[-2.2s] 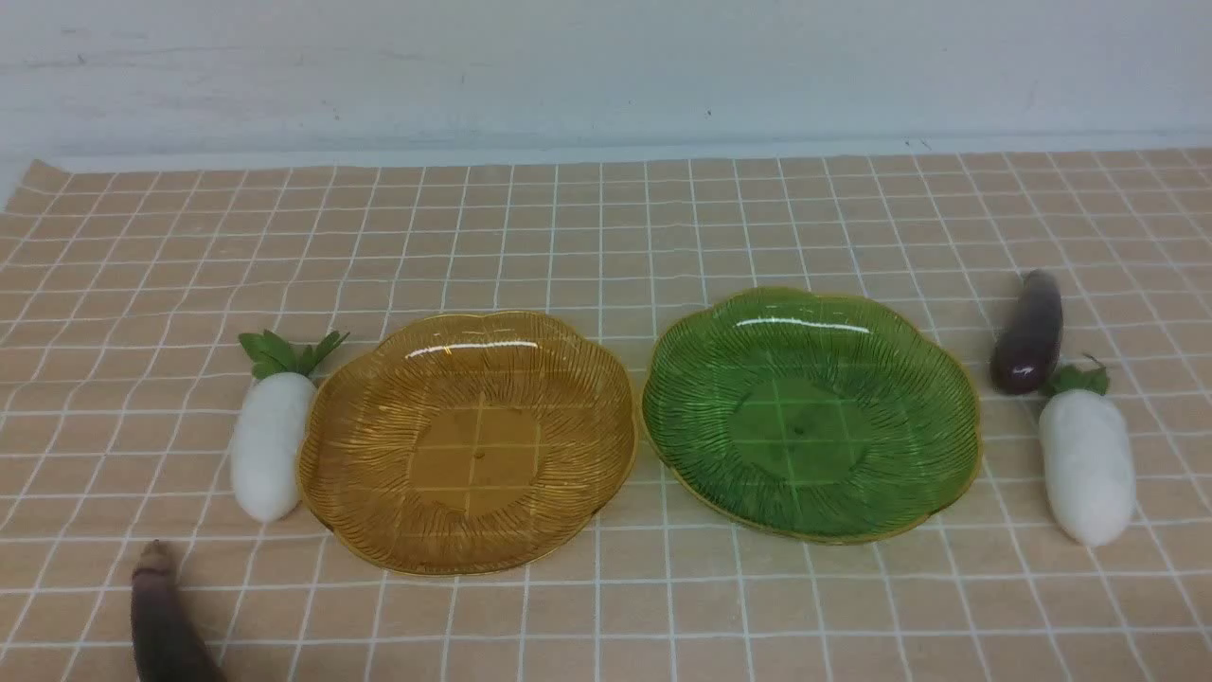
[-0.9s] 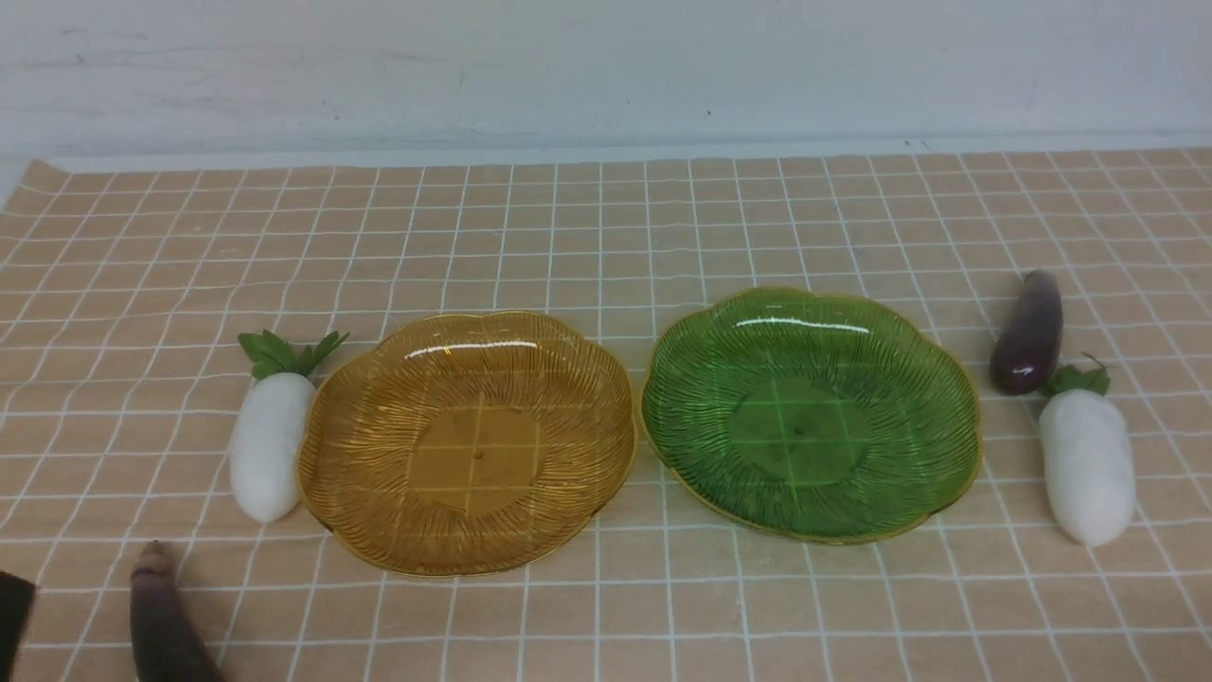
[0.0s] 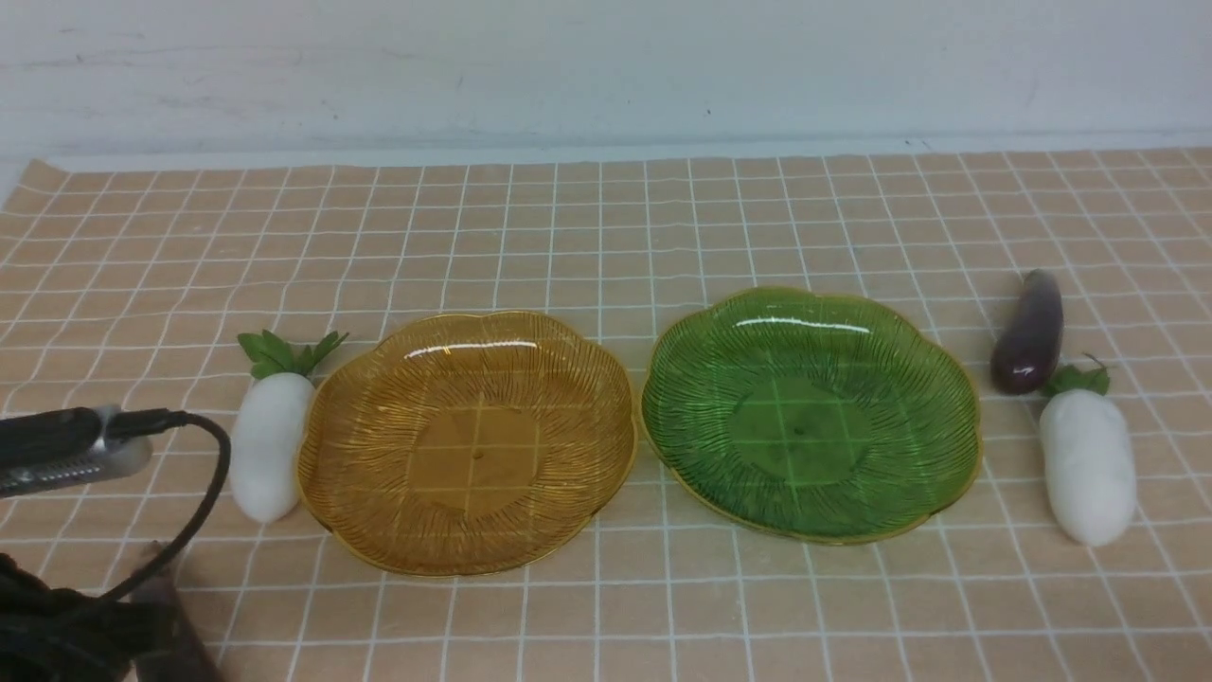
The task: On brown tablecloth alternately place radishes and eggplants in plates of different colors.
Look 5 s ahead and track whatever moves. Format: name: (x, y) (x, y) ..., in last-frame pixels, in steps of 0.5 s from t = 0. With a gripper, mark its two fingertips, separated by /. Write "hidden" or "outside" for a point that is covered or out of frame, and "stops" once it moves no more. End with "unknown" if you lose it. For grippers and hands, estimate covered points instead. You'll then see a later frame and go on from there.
long purple eggplant: (167, 629) (167, 629) (167, 629) (164, 629) (305, 418) (415, 404) (412, 429) (440, 445) (488, 461) (453, 453) (423, 447)
purple eggplant with green stem: (1028, 335) (1028, 335) (1028, 335) (1028, 335) (1028, 335) (1028, 335) (1028, 335) (878, 318) (673, 295) (558, 372) (556, 405)
robot's left gripper: (101, 679)/(104, 678) (140, 635)/(148, 631) (109, 675)/(200, 628) (146, 675)/(190, 653) (270, 395)/(313, 391) (432, 402)/(470, 407) (379, 412)/(463, 431) (196, 253)/(197, 253) (101, 321)/(101, 321) (180, 420)/(186, 419) (183, 410)/(261, 397)
robot's right gripper: outside outside outside outside (1164, 387)/(1164, 387) (1121, 290)/(1131, 292) (996, 320)/(1067, 335) (1003, 180)/(1051, 193) (670, 206)/(715, 219) (484, 343)/(537, 350) (507, 340)/(577, 343)

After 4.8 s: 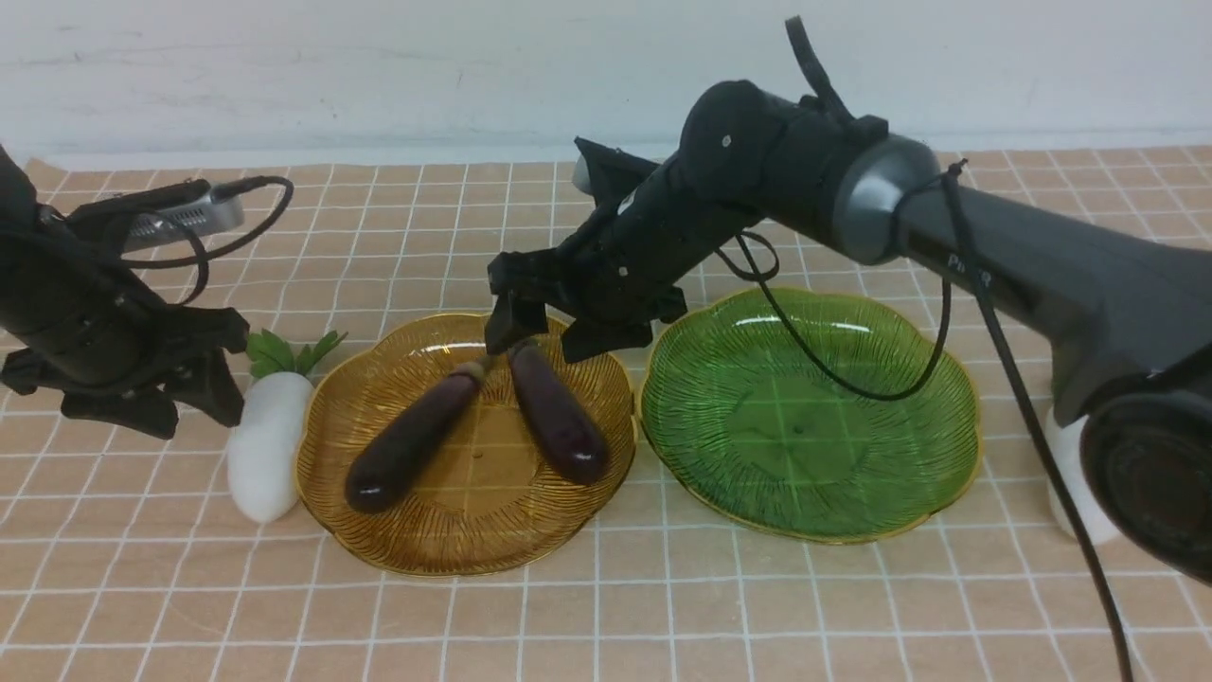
long purple eggplant: (413, 441) (437, 455) (454, 464) (437, 457) stops
white radish with large leaves: (273, 432) (273, 432) (265, 438) (201, 392) (540, 275) (715, 387) (761, 411) (776, 413) stops
white radish with small leaves: (1087, 457) (1087, 457) (1087, 457) (1087, 457) (1087, 457) (1087, 457) (1086, 455) (1085, 453) (1016, 438) (911, 415) (874, 414)
robot's left gripper: (181, 423)/(229, 415) (215, 379)/(292, 357) (244, 406)/(309, 385) (203, 359)/(249, 347) (588, 221)/(635, 221) (775, 335)/(829, 344) (737, 314)/(816, 322) (618, 251)/(618, 251) (604, 252)/(604, 252) (571, 244)/(571, 244) (388, 151)/(388, 151)
robot's right gripper: (483, 351)/(549, 360) (535, 170)/(611, 167) (541, 155)/(619, 151) (576, 151)/(653, 138) outside (1189, 309)/outside (1100, 391)/(1182, 397) (1050, 441)/(1122, 450) (990, 317)/(1055, 335) (847, 317)/(932, 344) (1012, 140)/(1057, 143)

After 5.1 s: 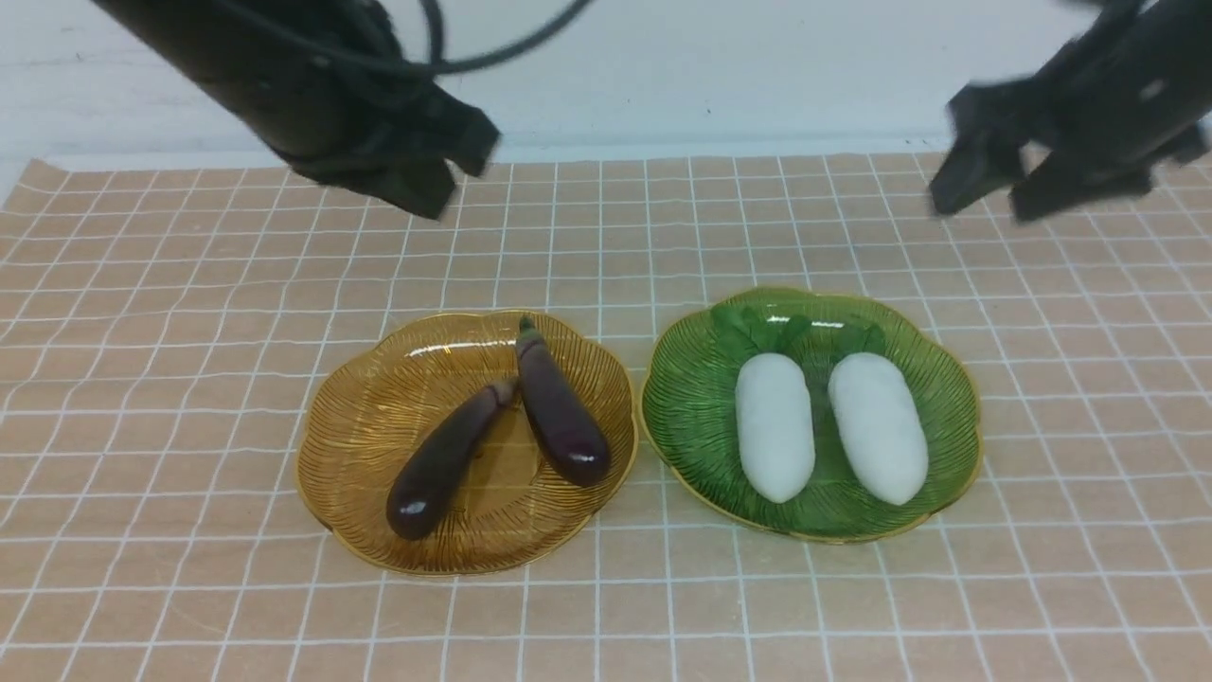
robot's left gripper: (334, 106)/(334, 106) outside outside outside outside outside outside stops
robot's right gripper: (1104, 84)/(1126, 84) outside outside outside outside outside outside outside outside outside outside

